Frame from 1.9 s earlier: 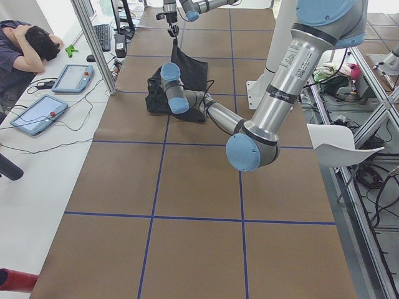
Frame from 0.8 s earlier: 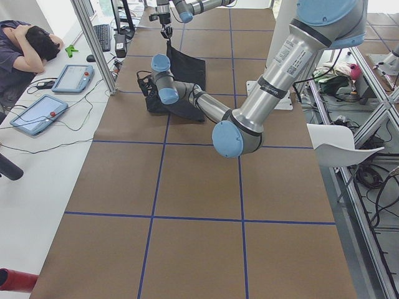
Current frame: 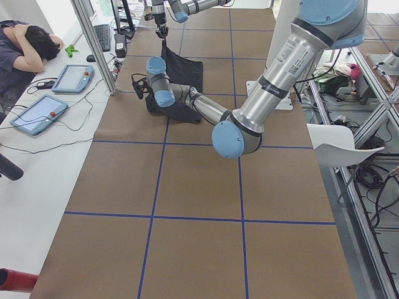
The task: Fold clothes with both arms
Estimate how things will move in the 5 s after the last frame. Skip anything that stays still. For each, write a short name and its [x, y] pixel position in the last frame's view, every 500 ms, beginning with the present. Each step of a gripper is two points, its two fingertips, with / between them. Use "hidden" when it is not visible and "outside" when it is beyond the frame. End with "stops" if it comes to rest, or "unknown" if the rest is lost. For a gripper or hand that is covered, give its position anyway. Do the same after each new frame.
robot's left gripper: [154, 99]/[154, 99] [154, 101]/[154, 101] [154, 100]/[154, 100] [155, 97]/[155, 97] [156, 98]/[154, 95] [158, 99]/[152, 85] [160, 93]/[154, 79] [161, 90]/[155, 76] stops
robot's right gripper: [166, 44]/[166, 44] [166, 45]/[166, 45] [164, 45]/[165, 45] [164, 46]/[164, 46] [163, 47]/[166, 45] [166, 46]/[172, 42] [185, 59]/[189, 53] [195, 64]/[197, 58] [198, 67]/[200, 61] [199, 66]/[200, 64] [207, 63]/[207, 63]

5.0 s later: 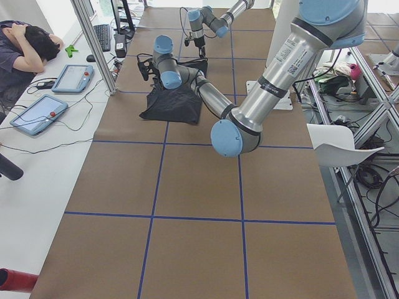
black garment: [176, 92] [188, 91] [200, 90] stops
robot's left gripper: [162, 88]/[156, 74] [162, 88]/[155, 74] [162, 89]/[156, 74] [172, 94]/[167, 80] [186, 106]/[181, 93] [184, 120]/[179, 108] [182, 124]/[177, 114] [183, 124]/[178, 114] [186, 124]/[181, 115] [187, 120]/[187, 119] [187, 114]/[186, 114]
robot's right gripper: [206, 63]/[206, 63] [227, 65]/[227, 65] [248, 70]/[248, 70] [242, 68]/[243, 65] [218, 57]/[221, 54] [211, 53]/[214, 51] stops

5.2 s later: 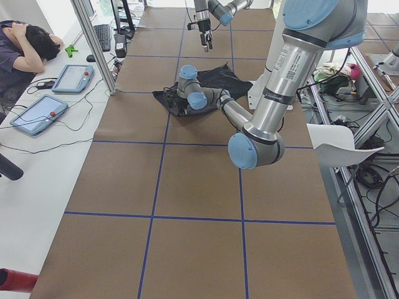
black garment: [201, 90] [196, 91] [191, 93] [186, 94] stops
robot's left gripper: [180, 116]/[180, 115] [162, 115]/[162, 114] [152, 105]/[152, 105] [146, 104]/[146, 103] [146, 102]/[144, 95] [151, 103]/[150, 91] [160, 106]/[159, 94] [162, 109]/[161, 97] stops
robot's right gripper: [208, 52]/[212, 49] [205, 50]/[210, 48] [202, 49]/[206, 47] [201, 49]/[205, 46] [199, 50]/[203, 47] [207, 63]/[208, 58] [220, 71]/[218, 64] [226, 77]/[222, 69] [228, 80]/[224, 71] [226, 79]/[222, 70] [224, 78]/[219, 69]

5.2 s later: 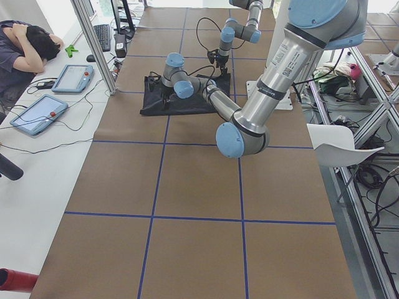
robot's left gripper: [164, 110]/[163, 98] [165, 109]/[164, 96] [165, 108]/[164, 96] [165, 109]/[164, 96] [165, 109]/[164, 96] [165, 108]/[164, 96] [165, 108]/[164, 95] [165, 108]/[164, 95] [167, 101]/[166, 88] [167, 96]/[166, 83] [167, 93]/[167, 79]
robot's right gripper: [223, 77]/[218, 68] [220, 72]/[216, 63] [217, 70]/[213, 61] [212, 76]/[208, 67] [209, 78]/[205, 69] [203, 72]/[199, 63] [200, 65]/[197, 57] [193, 71]/[189, 62] [186, 78]/[183, 69] [186, 79]/[182, 70] [183, 75]/[180, 66]

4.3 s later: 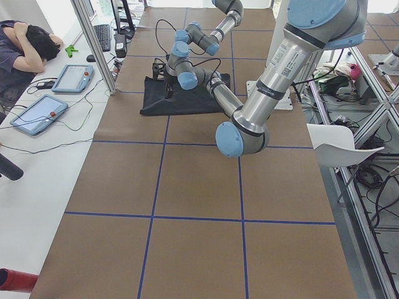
robot's left gripper: [167, 98]/[166, 85] [167, 94]/[167, 81] [167, 91]/[167, 78] [167, 90]/[167, 77] [167, 91]/[167, 78] [167, 91]/[167, 77] [167, 90]/[167, 77] [167, 90]/[167, 77] [181, 91]/[181, 77] [209, 100]/[206, 85] [230, 106]/[225, 92]
robot's right gripper: [186, 79]/[183, 70] [184, 77]/[181, 68] [182, 73]/[179, 64] [179, 69]/[176, 60] [173, 72]/[170, 64] [170, 76]/[167, 67] [170, 76]/[167, 68] [168, 73]/[166, 65] [180, 62]/[179, 55] [200, 55]/[200, 50] [213, 60]/[213, 55]

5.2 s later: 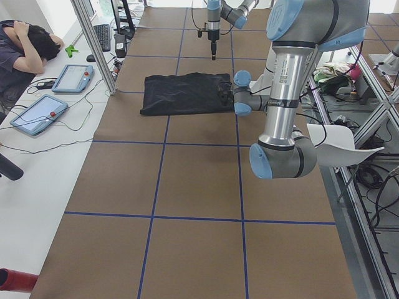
robot's left gripper: [235, 108]/[229, 95] [237, 110]/[231, 98] [237, 110]/[231, 99] [233, 103]/[233, 102] [232, 101]/[232, 100] stops
robot's right gripper: [214, 60]/[215, 55] [215, 60]/[215, 55] [216, 59]/[216, 55] [216, 60]/[216, 55] [223, 68]/[225, 63] [224, 75]/[226, 69] [224, 74]/[227, 68] [224, 75]/[226, 68] [222, 79]/[224, 71] stops

